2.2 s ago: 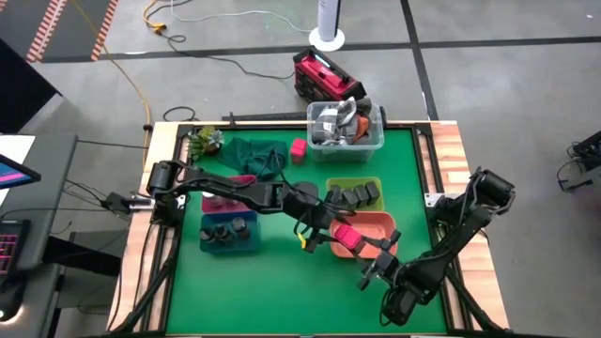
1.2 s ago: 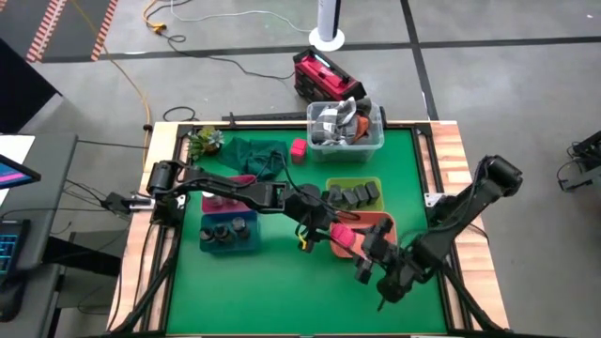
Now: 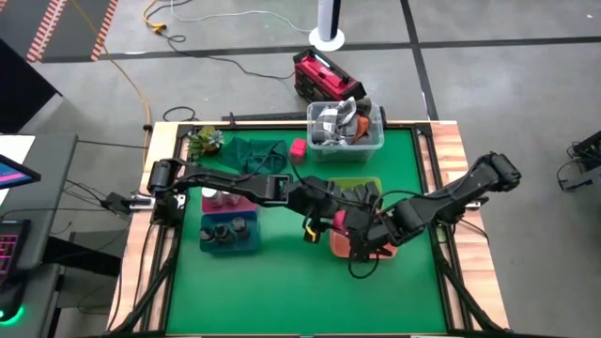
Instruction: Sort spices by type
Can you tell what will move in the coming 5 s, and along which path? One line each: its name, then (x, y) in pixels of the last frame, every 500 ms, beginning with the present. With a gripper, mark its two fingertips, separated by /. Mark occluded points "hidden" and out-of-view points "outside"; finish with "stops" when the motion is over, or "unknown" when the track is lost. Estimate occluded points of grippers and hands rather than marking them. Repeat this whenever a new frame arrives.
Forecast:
pink spice box: (344, 223) (343, 221) (343, 221) (349, 223) hidden (353, 227) (360, 230) (367, 234) (368, 234) hidden hidden
robot's left gripper: (344, 214)/(340, 226) (345, 213)/(342, 225) (344, 210)/(341, 225) (343, 199)/(338, 225) (326, 201)/(324, 228) (292, 197)/(295, 226) (284, 200)/(289, 228) (284, 199)/(289, 228) (282, 200)/(287, 228) (282, 200)/(286, 228) (283, 175)/(290, 199)
robot's right gripper: (345, 238)/(350, 219) (342, 231)/(345, 213) (343, 231)/(346, 215) (355, 235)/(359, 220) (366, 234)/(372, 220) (339, 229)/(348, 218) (342, 236)/(351, 225) (364, 237)/(376, 229) (364, 237)/(379, 228) (370, 231)/(386, 221) (350, 212)/(364, 199)

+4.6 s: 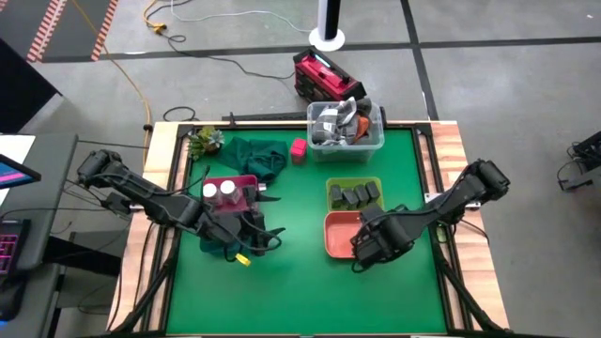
pink spice box: (298, 150) (298, 150) (298, 150) (298, 150) (298, 150) (300, 151) (300, 152) (297, 172) (305, 199) (314, 208) (315, 209)
robot's left gripper: (282, 199)/(286, 227) (285, 168)/(293, 191) (293, 140)/(306, 156) (297, 140)/(311, 154) (297, 143)/(311, 158) (293, 143)/(306, 158) (297, 147)/(303, 157) (293, 164)/(295, 176) (304, 196)/(301, 210) (318, 197)/(317, 212) (318, 199)/(318, 214)
robot's right gripper: (367, 230)/(383, 219) (351, 207)/(364, 193) (362, 171)/(376, 155) (373, 162)/(387, 146) (377, 158)/(391, 142) (377, 158)/(390, 142) (377, 160)/(390, 143) (369, 184)/(379, 166) (341, 219)/(344, 199) (330, 231)/(331, 211) (326, 227)/(329, 206)

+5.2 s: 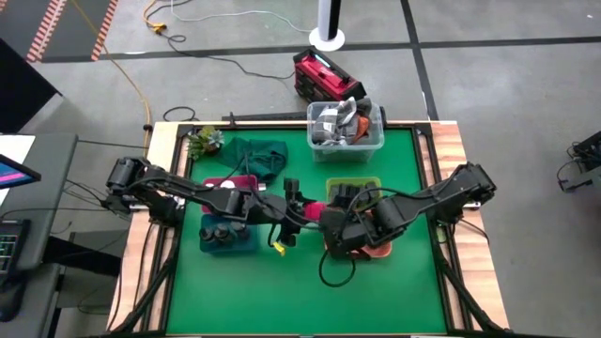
pink spice box: (315, 210) (313, 210) (313, 210) (313, 210) (313, 210) (312, 210) (312, 210) (316, 208) (326, 208) (341, 214) (350, 217)
robot's left gripper: (317, 202)/(316, 217) (315, 202)/(314, 217) (315, 202)/(314, 217) (316, 205)/(314, 219) (317, 205)/(316, 220) (317, 205)/(316, 219) (317, 203)/(316, 222) (315, 196)/(315, 218) (314, 190)/(315, 212) (314, 185)/(316, 207) (314, 184)/(316, 206)
robot's right gripper: (323, 224)/(327, 203) (317, 225)/(319, 204) (315, 219)/(317, 199) (315, 219)/(316, 199) (315, 219)/(316, 199) (316, 216)/(318, 200) (315, 216)/(316, 200) (320, 214)/(322, 198) (330, 216)/(333, 199) (344, 222)/(348, 206) (352, 228)/(362, 213)

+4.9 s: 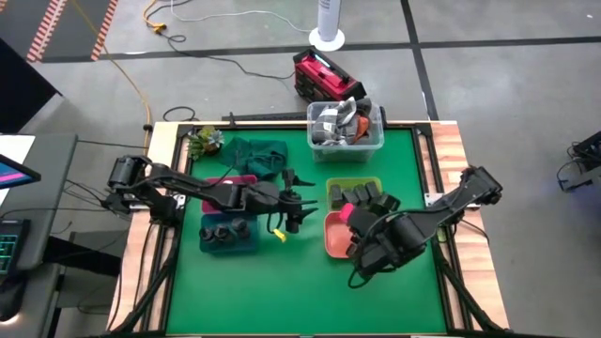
pink spice box: (350, 215) (348, 223) (348, 228) (350, 232) stops
robot's left gripper: (317, 186)/(318, 208) (282, 171)/(285, 195) (247, 165)/(251, 190) (233, 172)/(232, 198) (229, 173)/(227, 199) (225, 165)/(227, 191) (222, 175)/(223, 198) (231, 183)/(232, 205) (235, 186)/(236, 207) stops
robot's right gripper: (352, 226)/(361, 211) (356, 233)/(367, 220) (345, 235)/(358, 225) (346, 237)/(360, 228) (348, 229)/(363, 217) (346, 205)/(353, 188) (364, 189)/(368, 174) (382, 182)/(385, 168) stops

